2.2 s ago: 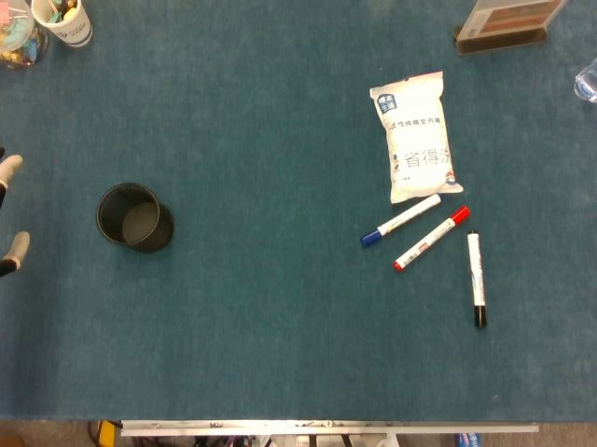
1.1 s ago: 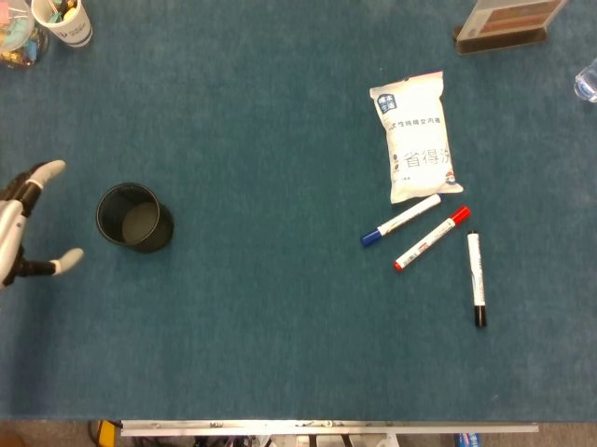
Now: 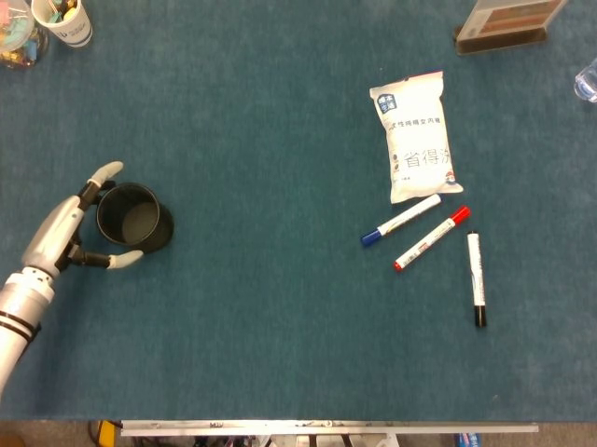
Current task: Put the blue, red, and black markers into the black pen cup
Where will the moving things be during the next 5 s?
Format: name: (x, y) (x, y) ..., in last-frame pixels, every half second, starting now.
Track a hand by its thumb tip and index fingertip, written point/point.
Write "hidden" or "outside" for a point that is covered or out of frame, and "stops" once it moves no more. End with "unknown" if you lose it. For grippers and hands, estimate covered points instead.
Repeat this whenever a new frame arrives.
black pen cup: (134, 218) (134, 218) (134, 218) (134, 217) (138, 213) (146, 208) (157, 214) (153, 224) (157, 231) stops
left robot hand: (141, 253)/(121, 165) (149, 246)/(128, 161) (150, 244)/(133, 168) (150, 244)/(135, 177) (156, 239)/(137, 177) (164, 238)/(155, 172) (174, 249)/(175, 180) (169, 260)/(172, 190) (174, 267)/(177, 197) stops
right robot hand: outside outside outside outside outside outside (451, 242)/(436, 205) (393, 248)/(376, 227) (384, 246)/(367, 228) (377, 241)/(366, 229) (376, 241)/(367, 231)

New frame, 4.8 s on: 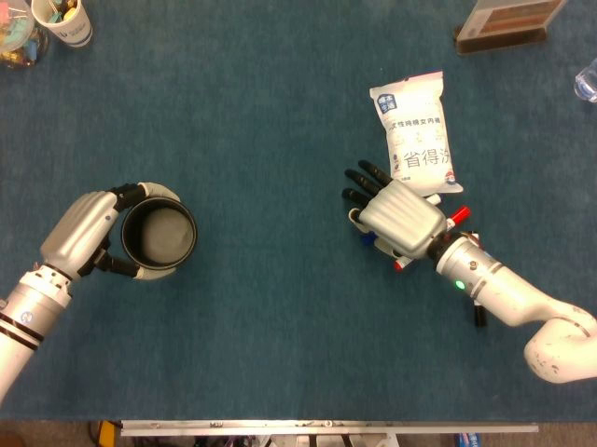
black pen cup: (159, 233) (160, 233) (168, 229) (196, 223) (231, 220) (246, 213) (247, 197) (218, 195) (211, 197) (211, 202) (212, 206)
blue-capped marker: (400, 220) (400, 220) (377, 208) (325, 194) (279, 196) (252, 203) (246, 211) (241, 207) (237, 202) (235, 211) (237, 210)
left robot hand: (174, 269)/(179, 199) (174, 270)/(180, 199) (182, 266)/(189, 196) (207, 260)/(215, 190) (240, 257)/(248, 186) (254, 250)/(262, 177) (255, 236)/(265, 162) (228, 233)/(236, 162) (220, 236)/(229, 165) (219, 240)/(228, 169) (220, 244)/(229, 173)
right robot hand: (376, 241)/(367, 231) (376, 241)/(367, 231) (361, 231)/(352, 219) (328, 213)/(320, 198) (289, 209)/(281, 191) (261, 216)/(250, 197) (252, 222)/(237, 200) (305, 218)/(263, 134) (420, 264)/(406, 242) (439, 267)/(424, 250) (434, 264)/(419, 248)

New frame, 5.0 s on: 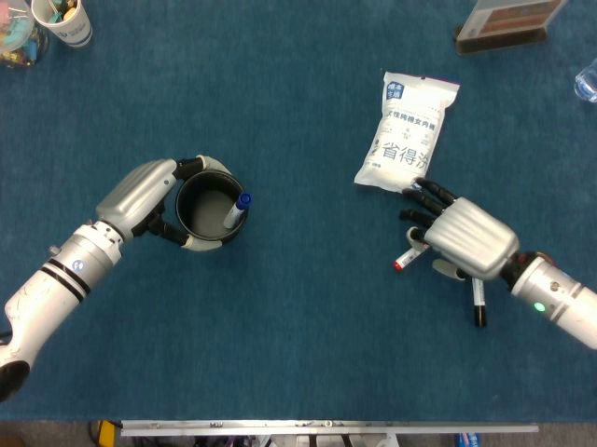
black pen cup: (212, 206) (209, 207) (207, 207) (205, 206) (215, 204) (246, 216) (264, 215) (269, 204) (264, 196) (243, 195) (216, 192)
blue-capped marker: (237, 210) (235, 214) (232, 213) (231, 212) (242, 210) (271, 225) (288, 224) (294, 214) (282, 207) (262, 211) (240, 204)
red-capped marker: (432, 238) (432, 238) (432, 238) (430, 235) (385, 193) (335, 172) (288, 179) (265, 190) (254, 205) (240, 210) (215, 208)
left robot hand: (220, 244)/(229, 173) (218, 245)/(227, 174) (216, 245)/(226, 175) (215, 244)/(224, 174) (225, 242)/(234, 171) (251, 255)/(267, 184) (268, 254)/(285, 181) (272, 244)/(290, 172) (268, 236)/(284, 164) (248, 233)/(261, 162) (224, 231)/(234, 160)
right robot hand: (434, 264)/(419, 248) (422, 262)/(409, 249) (413, 260)/(405, 251) (411, 257)/(404, 248) (376, 210)/(370, 195) (330, 185)/(326, 164) (288, 193)/(282, 173) (264, 204)/(257, 184) (257, 213)/(231, 146) (304, 218)/(275, 140) (408, 251)/(389, 223)

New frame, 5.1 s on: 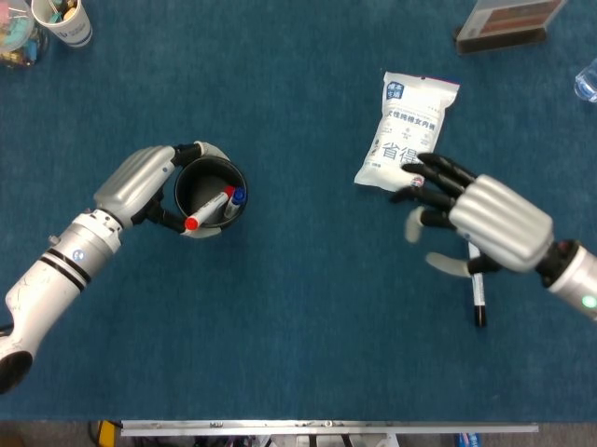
black pen cup: (211, 192) (209, 193) (210, 194) (211, 197) (211, 199) (208, 202) (206, 202) (209, 199) (226, 205) (250, 216) (263, 217)
blue-capped marker: (235, 202) (232, 204) (234, 204) (235, 205) (235, 207) (234, 209) (231, 209) (234, 205) (250, 208) (271, 209) (281, 207)
red-capped marker: (210, 208) (210, 209) (212, 211) (212, 213) (213, 215) (210, 217) (208, 218) (211, 215) (225, 221) (246, 231) (257, 231)
black-capped marker: (477, 278) (477, 278) (477, 278) (477, 278) (476, 278) (476, 278) (477, 275) (464, 245) (407, 203) (334, 190) (282, 199)
left robot hand: (219, 230)/(229, 159) (217, 230)/(226, 160) (219, 232)/(227, 162) (219, 234)/(227, 164) (219, 237)/(228, 166) (217, 239)/(226, 169) (215, 239)/(224, 169) (218, 237)/(227, 166) (232, 243)/(243, 172) (254, 254)/(268, 183) (266, 256)/(281, 183)
right robot hand: (428, 257)/(411, 239) (470, 289)/(453, 277) (491, 304)/(471, 292) (495, 310)/(473, 298) (491, 307)/(472, 296) (484, 303)/(469, 293) (480, 299)/(467, 289) (459, 264)/(453, 252) (406, 221)/(403, 205) (336, 200)/(332, 184) (282, 208)/(279, 189)

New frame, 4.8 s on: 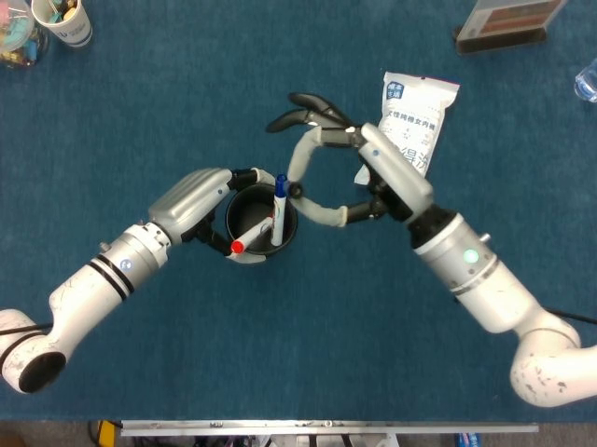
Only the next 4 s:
black pen cup: (261, 219) (266, 215) (261, 213) (256, 211) (252, 210) (258, 213) (244, 216) (232, 221) (232, 221)
blue-capped marker: (279, 210) (284, 204) (279, 207) (276, 206) (272, 204) (277, 207) (259, 197) (247, 205) (241, 202)
red-capped marker: (256, 232) (259, 229) (255, 226) (254, 226) (252, 224) (256, 226) (250, 223) (229, 234) (222, 233)
black-capped marker: (296, 191) (260, 210) (259, 218) (262, 215) (260, 213) (265, 215) (253, 211) (240, 221) (242, 224)
left robot hand: (264, 258)/(280, 184) (269, 254)/(283, 182) (265, 251)/(278, 180) (258, 250)/(273, 180) (255, 247)/(267, 177) (260, 247)/(273, 182) (257, 246)/(272, 167) (229, 250)/(245, 154) (168, 231)/(179, 128)
right robot hand: (297, 199)/(293, 182) (260, 221)/(257, 200) (265, 224)/(257, 199) (287, 197)/(260, 139) (390, 154)/(365, 86) (439, 143)/(421, 74) (441, 141)/(424, 72) (459, 135)/(444, 66) (544, 148)/(531, 85)

